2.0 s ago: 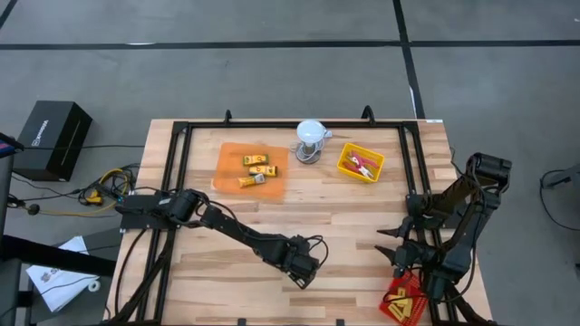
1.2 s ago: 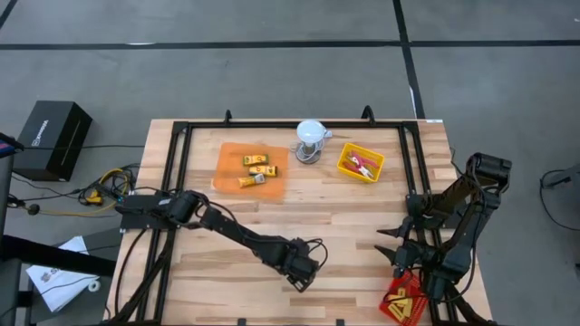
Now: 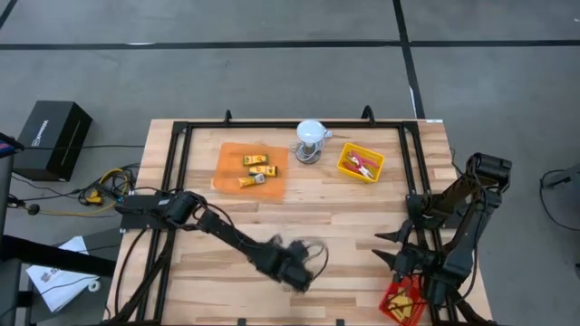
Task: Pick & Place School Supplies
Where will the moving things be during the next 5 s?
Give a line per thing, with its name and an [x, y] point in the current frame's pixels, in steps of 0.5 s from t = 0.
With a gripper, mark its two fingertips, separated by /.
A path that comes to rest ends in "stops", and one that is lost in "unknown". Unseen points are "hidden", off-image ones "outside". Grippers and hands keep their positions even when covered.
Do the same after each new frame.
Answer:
robot's left gripper: [297, 258]/[297, 259] [321, 244]/[321, 244] [306, 229]/[307, 231] [304, 230]/[304, 231] [305, 240]/[305, 240] [307, 233]/[307, 233] [304, 235]/[304, 235] [308, 236]/[308, 236] [307, 239]/[307, 239] [307, 241]/[307, 241] [307, 233]/[307, 233]
robot's right gripper: [372, 249]/[375, 235] [379, 247]/[382, 232] [377, 240]/[380, 224] [374, 234]/[378, 219] [369, 232]/[374, 216] [367, 235]/[372, 219] [364, 230]/[370, 215] stops

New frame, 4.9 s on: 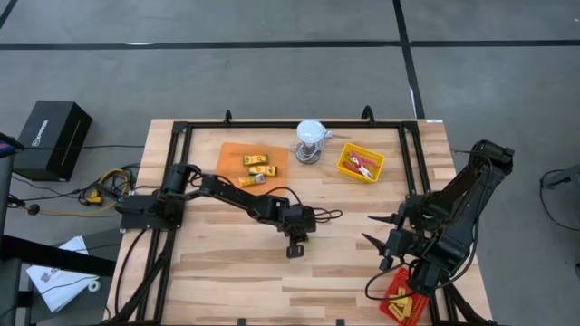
robot's left gripper: [308, 237]/[308, 237] [307, 232]/[307, 232] [307, 218]/[307, 218] [308, 196]/[309, 203] [295, 182]/[296, 192] [266, 190]/[268, 199] stops
robot's right gripper: [363, 233]/[368, 217] [363, 233]/[368, 218] [363, 234]/[368, 218] [357, 225]/[362, 210] [328, 236]/[326, 223] [314, 234]/[310, 222] [307, 242]/[303, 231] [306, 241]/[303, 231] [304, 239]/[303, 237] [300, 245]/[300, 245] [333, 244]/[333, 244]

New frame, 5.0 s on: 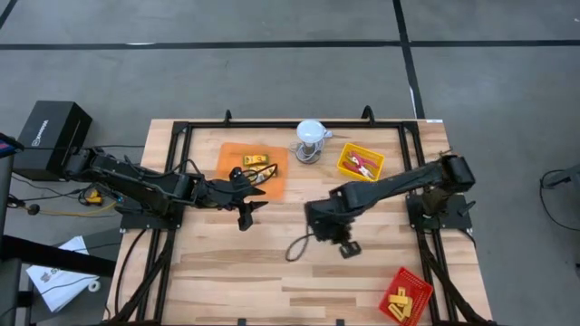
robot's left gripper: [266, 193]/[268, 201] [266, 193]/[268, 201] [266, 195]/[268, 203] [267, 196]/[268, 204] [269, 195]/[271, 204] [279, 193]/[278, 203] [262, 205]/[257, 217] [224, 199]/[218, 211] [227, 198]/[224, 209] [231, 199]/[230, 210] [233, 195]/[232, 205]
robot's right gripper: [333, 244]/[333, 244] [387, 277]/[387, 276] [399, 296]/[399, 295] [392, 300]/[393, 291] [378, 305]/[378, 291] [357, 307]/[356, 291] [357, 312]/[354, 296] [381, 290]/[377, 274] [384, 261]/[377, 248] [376, 244]/[368, 233] [373, 230]/[366, 220]

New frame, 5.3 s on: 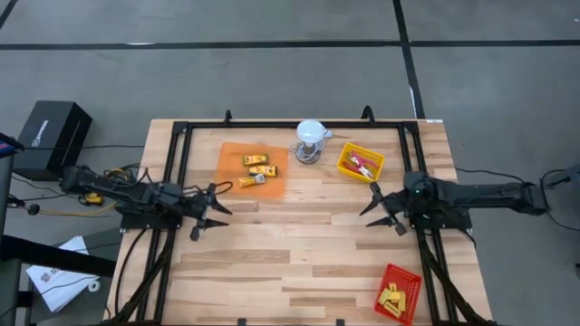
robot's left gripper: [232, 214]/[229, 224] [236, 215]/[233, 225] [236, 216]/[233, 226] [236, 217]/[233, 226] [236, 215]/[234, 225] [236, 209]/[234, 219] [236, 211]/[234, 220] [236, 210]/[234, 220] [225, 197]/[223, 207] stops
robot's right gripper: [365, 226]/[359, 216] [360, 223]/[356, 214] [359, 214]/[355, 204] [366, 196]/[366, 186] [366, 208]/[365, 198] stops

